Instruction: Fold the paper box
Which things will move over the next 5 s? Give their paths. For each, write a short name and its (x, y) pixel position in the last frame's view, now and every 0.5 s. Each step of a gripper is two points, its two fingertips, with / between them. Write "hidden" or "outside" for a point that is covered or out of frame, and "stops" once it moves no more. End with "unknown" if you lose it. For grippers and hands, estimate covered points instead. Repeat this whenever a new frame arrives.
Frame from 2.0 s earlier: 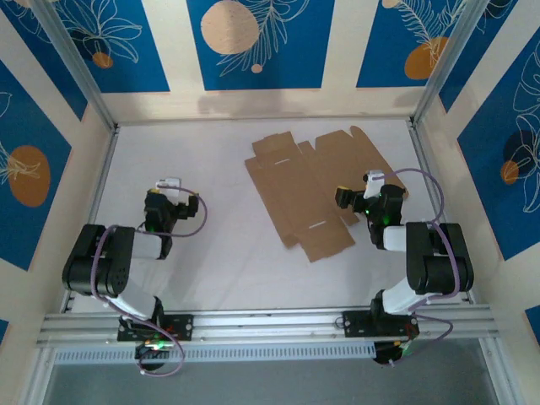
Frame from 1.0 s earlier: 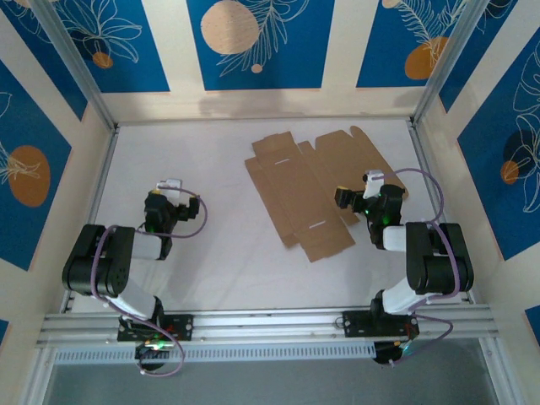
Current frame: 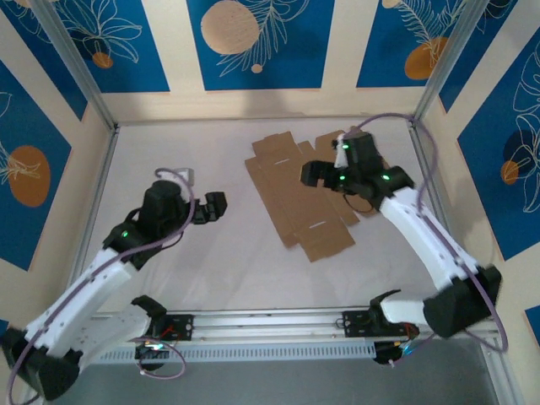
brown cardboard box: (319, 188) (319, 188) (315, 190) (308, 192) (308, 192) (308, 192) (308, 192) (307, 193) (299, 197) (289, 201) (278, 205)
robot's left gripper: (192, 199)/(221, 196) (197, 207)/(225, 203) (210, 228)/(231, 214) (217, 227)/(234, 212) (201, 225)/(215, 207) (202, 226)/(215, 208) (204, 227)/(218, 209) (244, 199)/(249, 187) (252, 192)/(252, 192) (246, 155)/(246, 155) (241, 162)/(241, 162)
robot's right gripper: (306, 174)/(335, 178) (325, 210)/(325, 210) (303, 222)/(304, 222) (272, 224)/(286, 223) (271, 266)/(267, 246) (261, 247)/(257, 231) (259, 236)/(259, 234) (256, 231)/(256, 230) (254, 234)/(254, 232) (252, 232)/(258, 211) (329, 180)/(330, 180)

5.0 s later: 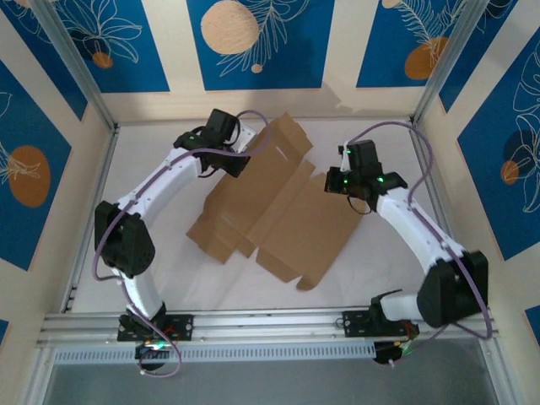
brown cardboard box: (278, 205) (262, 209) (262, 209) (264, 213) (264, 209) (266, 211) (268, 213) stops
robot's left gripper: (241, 162)/(241, 162) (251, 158)/(251, 158) (253, 159)/(253, 159) (266, 166)/(266, 166) (266, 165)/(266, 165) (272, 167)/(272, 167) (276, 172)/(276, 172) stops
robot's right gripper: (329, 179)/(330, 179) (310, 235)/(310, 236) (296, 214)/(301, 217) (320, 151)/(334, 161) (316, 160)/(330, 169) (313, 156)/(328, 166) (304, 171)/(315, 182) (301, 169)/(302, 171) (302, 164)/(310, 179) (335, 193)/(337, 195) (325, 198)/(334, 205)

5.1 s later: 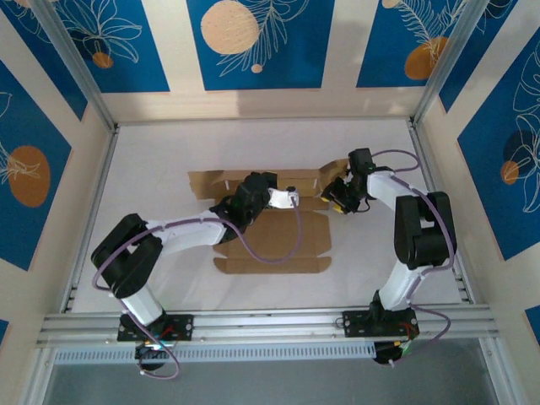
robot's right gripper: (324, 199)/(334, 206) (317, 198)/(327, 206) (307, 189)/(314, 197) (320, 188)/(331, 195) (317, 198)/(331, 205) (312, 193)/(323, 201) (301, 197)/(310, 205) (300, 202)/(307, 207) (309, 197)/(318, 204) (341, 172)/(349, 176) (344, 145)/(354, 150)

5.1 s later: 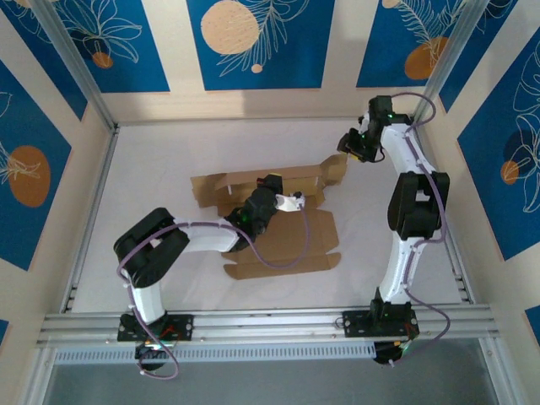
robot's right gripper: (341, 150)/(350, 155) (330, 172)/(335, 177) (319, 175)/(326, 184) (322, 187)/(330, 190) (313, 194)/(323, 188) (312, 195)/(321, 186) (319, 189)/(321, 187) (318, 182)/(320, 182) (316, 184)/(329, 179) (315, 192)/(332, 183) (344, 179)/(362, 178)

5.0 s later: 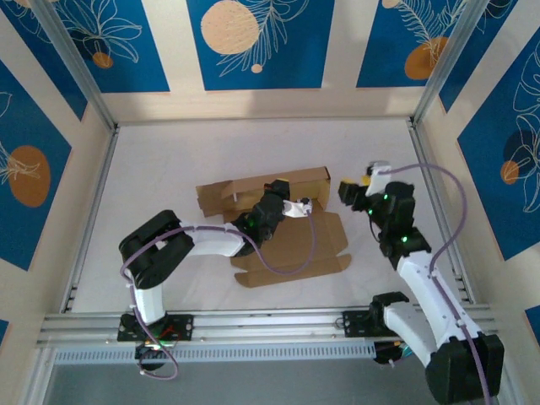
robot's left gripper: (286, 181)/(286, 181) (286, 182)/(286, 182) (287, 182)/(287, 182) (287, 183)/(287, 183) (284, 182)/(284, 182) (287, 183)/(287, 183) (297, 185)/(297, 187) (298, 186)/(297, 194) (290, 175)/(295, 197) (227, 150)/(246, 159) (224, 179)/(241, 179)
robot's right gripper: (343, 180)/(361, 178) (330, 172)/(344, 179) (325, 177)/(335, 183) (322, 176)/(334, 189) (312, 172)/(321, 187) (317, 172)/(330, 185) (329, 163)/(341, 176) (337, 176)/(353, 179) (314, 150)/(325, 153) (301, 168)/(315, 167) (331, 181)/(348, 183)

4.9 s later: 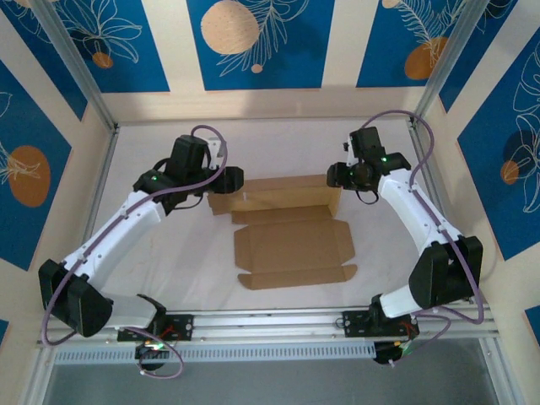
brown cardboard box: (288, 229) (283, 230) (282, 229) (281, 228) (281, 227) (281, 225) (283, 225) (283, 225) (281, 224) (278, 222) (275, 220)
robot's left gripper: (223, 176)/(241, 176) (226, 187)/(243, 186) (232, 196)/(246, 194) (241, 195)/(247, 190) (247, 183)/(247, 183) (248, 182)/(248, 181) (241, 191)/(251, 183) (221, 196)/(228, 193) (223, 204)/(234, 200) (230, 196)/(241, 192) (232, 195)/(242, 191)
robot's right gripper: (332, 180)/(349, 181) (327, 183)/(340, 186) (326, 183)/(339, 186) (324, 184)/(336, 187) (323, 184)/(335, 187) (322, 183)/(336, 186) (329, 180)/(342, 184) (328, 180)/(341, 183) (326, 180)/(339, 183) stops

